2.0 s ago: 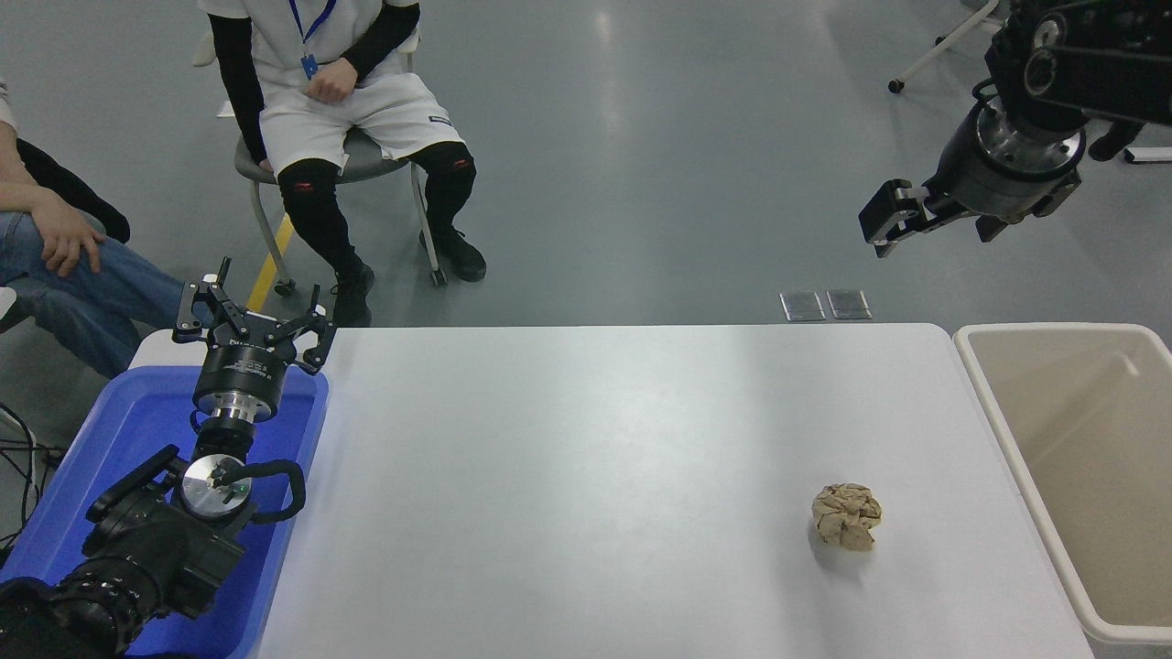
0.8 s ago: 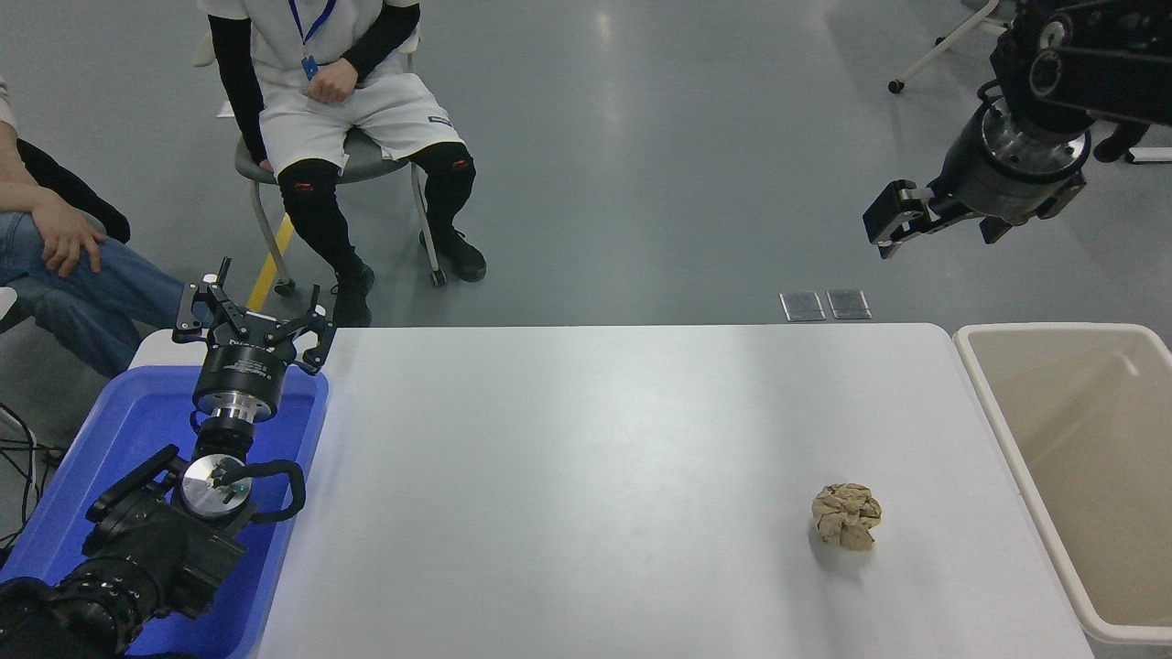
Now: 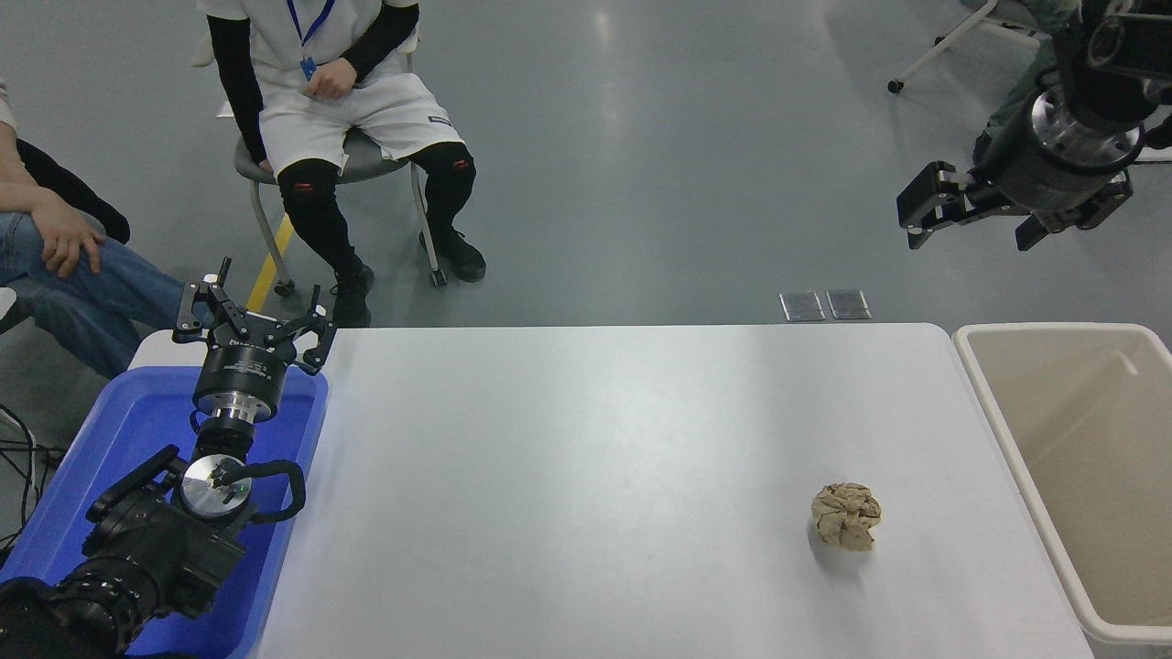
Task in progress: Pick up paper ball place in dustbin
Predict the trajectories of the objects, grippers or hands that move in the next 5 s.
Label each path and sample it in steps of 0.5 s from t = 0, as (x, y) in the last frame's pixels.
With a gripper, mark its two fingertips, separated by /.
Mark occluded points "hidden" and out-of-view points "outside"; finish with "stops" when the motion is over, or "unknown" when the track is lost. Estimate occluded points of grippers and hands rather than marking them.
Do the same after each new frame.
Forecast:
robot's right gripper: (921, 238)/(1022, 242) (905, 324)/(999, 334) (867, 430)/(953, 437) (853, 493)/(934, 499) (834, 503)/(910, 512) (823, 497)/(897, 510) (817, 501)/(890, 514) (810, 502)/(882, 516) (810, 510)/(876, 523) (837, 522)/(837, 522) (840, 529)/(840, 529)

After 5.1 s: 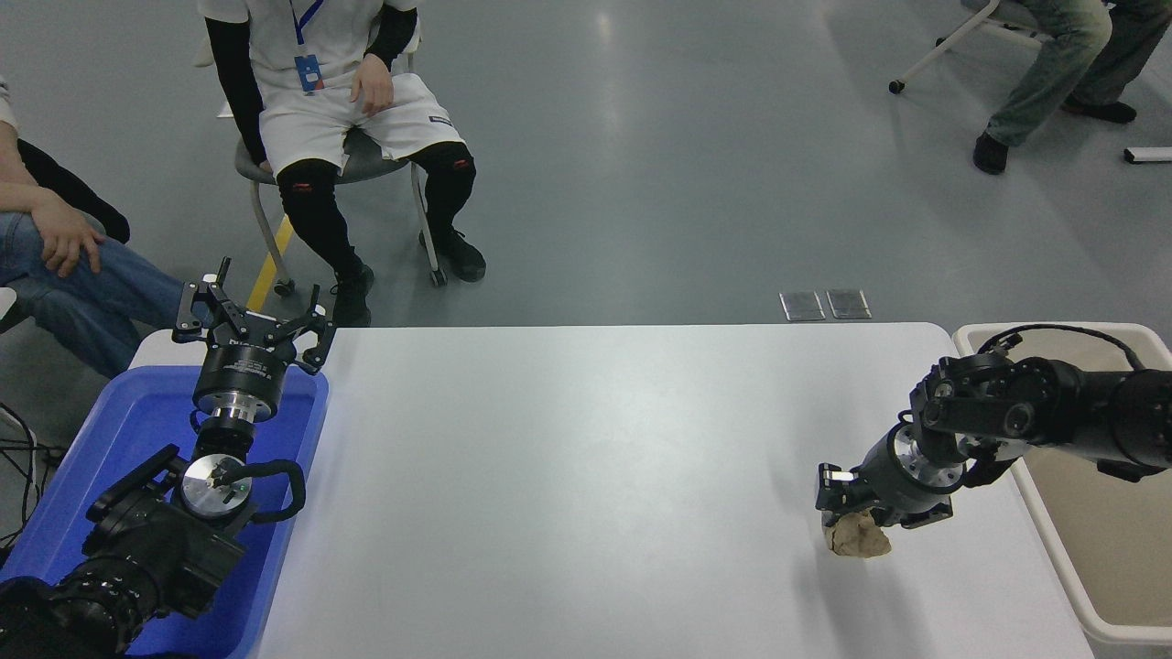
crumpled brown paper ball: (855, 525) (897, 448) (937, 305) (956, 211) (1023, 183) (1108, 185) hidden hidden hidden (1161, 444) hidden
robot's right gripper: (845, 525)/(845, 525) (888, 439)/(888, 439) (925, 294)/(925, 294) (944, 186)/(944, 186) (1012, 167)/(1012, 167) outside outside outside outside outside outside

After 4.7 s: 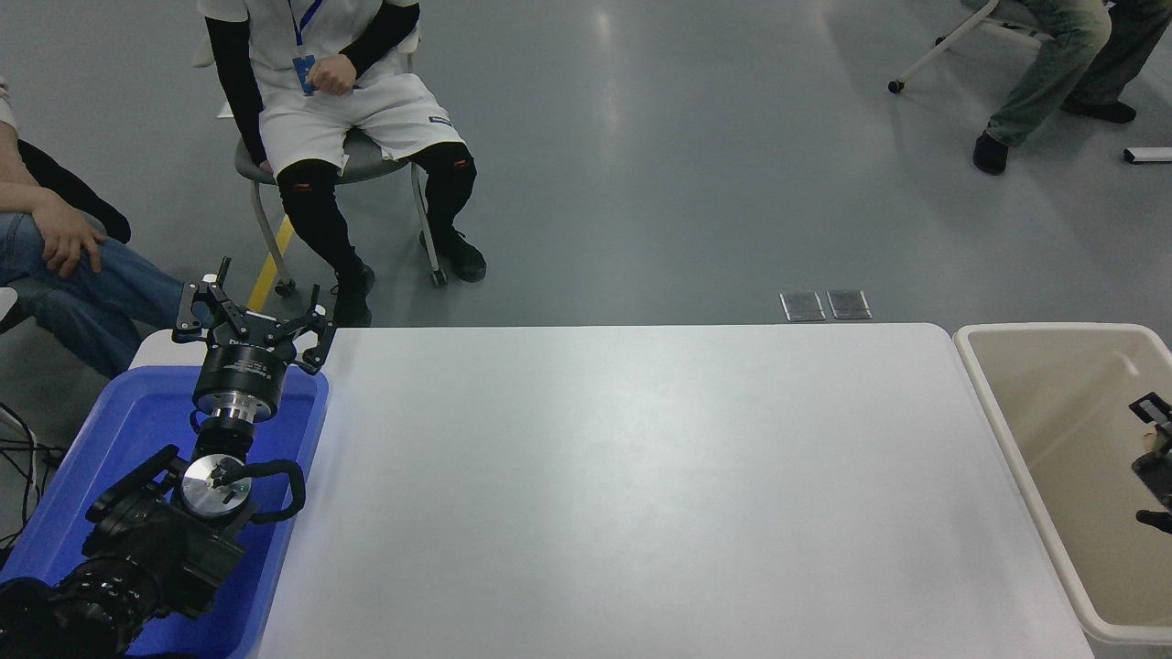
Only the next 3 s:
robot's right gripper: outside outside outside (1170, 358)/outside (1081, 301)/(1058, 372) (1011, 249)/(957, 307) (966, 254)/(898, 298)

